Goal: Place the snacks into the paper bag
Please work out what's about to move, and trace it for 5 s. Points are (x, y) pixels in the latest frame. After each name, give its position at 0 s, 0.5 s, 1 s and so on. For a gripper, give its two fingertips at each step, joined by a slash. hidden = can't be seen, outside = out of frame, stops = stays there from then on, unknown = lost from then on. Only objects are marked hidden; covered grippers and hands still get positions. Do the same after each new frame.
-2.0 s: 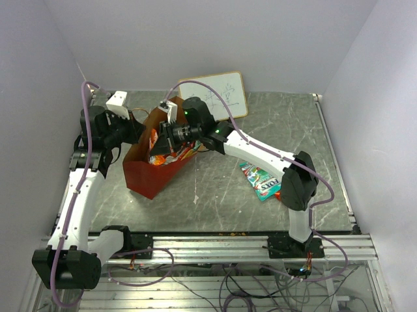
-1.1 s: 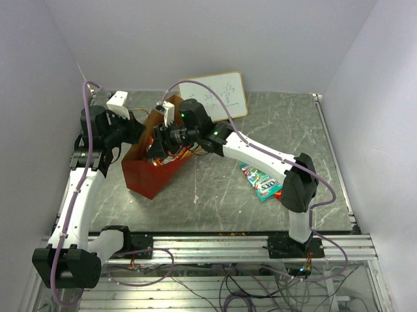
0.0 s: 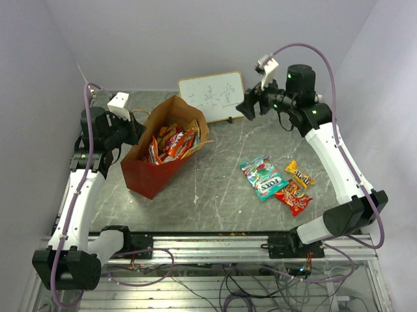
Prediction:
teal Fox's candy packet: (263, 177) (263, 177) (263, 177) (263, 177) (263, 170) (272, 137) (236, 103) (195, 98) (175, 119) (164, 131) (165, 132)
robot's right gripper: (236, 107)/(251, 93) (270, 149)/(284, 141) (275, 176)/(286, 168) (279, 184)/(287, 179) (279, 181)/(280, 181) (282, 141)/(283, 141) (256, 97)/(257, 96) (189, 93)/(189, 92) (168, 118)/(168, 117) (165, 130)/(165, 129) (163, 140)/(167, 126)

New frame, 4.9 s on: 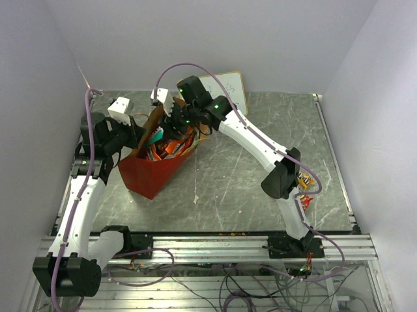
yellow M&M's packet: (300, 175) (300, 175) (300, 175) (300, 175) (300, 175) (300, 175) (298, 166) (279, 139) (224, 103) (169, 121) (150, 147)
robot's right gripper: (163, 138)/(166, 127) (166, 135)/(171, 117) (217, 116)/(226, 100) (278, 145)/(291, 136) (300, 178)/(312, 169) (299, 179)/(307, 173) (300, 174)/(301, 173) (288, 147)/(289, 146) (237, 107)/(237, 106) (170, 122)/(170, 121) (156, 143)/(157, 142)

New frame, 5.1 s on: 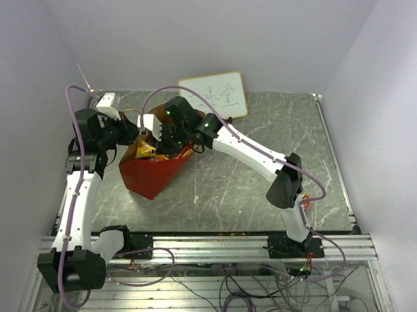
yellow M&M's packet: (149, 151) (150, 155) (144, 159) stops
red snack packet: (293, 198) (293, 198) (293, 198) (293, 198) (293, 198) (293, 198) (292, 195) (284, 185) (268, 162) (233, 121) (188, 109)
robot's right gripper: (157, 153)/(157, 149) (159, 157)/(161, 139) (174, 140)/(178, 114) (231, 122)/(243, 102) (269, 168)/(281, 154) (286, 201)/(298, 185) (290, 203)/(297, 191) (282, 185)/(283, 183) (268, 164)/(269, 163) (236, 123)/(237, 121) (184, 113)/(184, 111)

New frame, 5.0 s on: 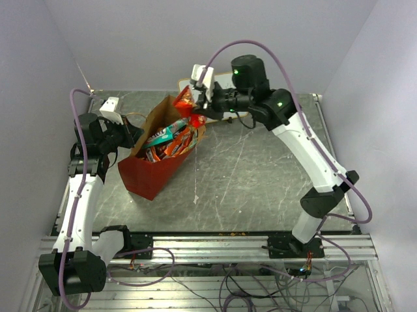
red paper bag: (159, 148) (160, 149) (159, 149) (158, 148) (158, 148) (157, 146) (151, 145) (150, 145) (150, 145) (146, 144) (146, 144)
teal Fox's candy packet: (166, 133) (169, 136) hidden hidden hidden (162, 136) (158, 131) (158, 131) (157, 131) (150, 126) (149, 125)
red snack packet: (190, 108) (151, 130) (152, 146) (154, 151) (153, 154) (152, 153) (145, 153) (141, 154) (139, 154) (135, 154) (135, 154)
robot's left gripper: (143, 130)/(143, 130) (143, 130)/(143, 130) (142, 128)/(142, 128) (142, 128)/(142, 128) (142, 127)/(142, 127) (137, 127)/(137, 127) (122, 126)/(123, 126) (121, 127)/(134, 125) (118, 127)/(137, 125) (124, 129)/(141, 127) (126, 129)/(142, 127)
robot's right gripper: (192, 111)/(192, 108) (153, 131)/(153, 129) (156, 151)/(156, 148) (157, 155)/(157, 152) (155, 155)/(158, 141) (153, 143)/(157, 120) (178, 116)/(186, 93) (206, 131)/(216, 114) (195, 144)/(201, 134) (169, 146)/(173, 141) (170, 143)/(174, 139)

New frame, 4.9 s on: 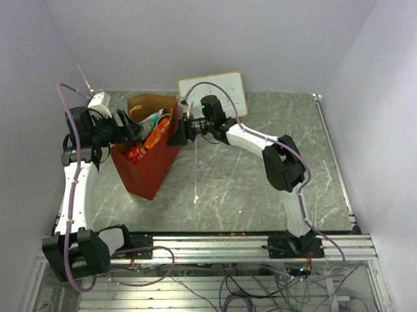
robot's left gripper: (126, 129)/(142, 127) (118, 123)/(138, 122) (100, 110)/(125, 112) (88, 104)/(116, 106) (79, 95)/(110, 99) (77, 105)/(108, 107) (85, 115)/(115, 118) (86, 117)/(116, 120) (85, 117)/(115, 119) stops
robot's right gripper: (169, 144)/(172, 140) (179, 138)/(184, 132) (206, 128)/(216, 119) (253, 117)/(275, 109) (269, 117)/(294, 112) (273, 116)/(299, 111) (290, 115)/(319, 111) (297, 116)/(327, 113) stops

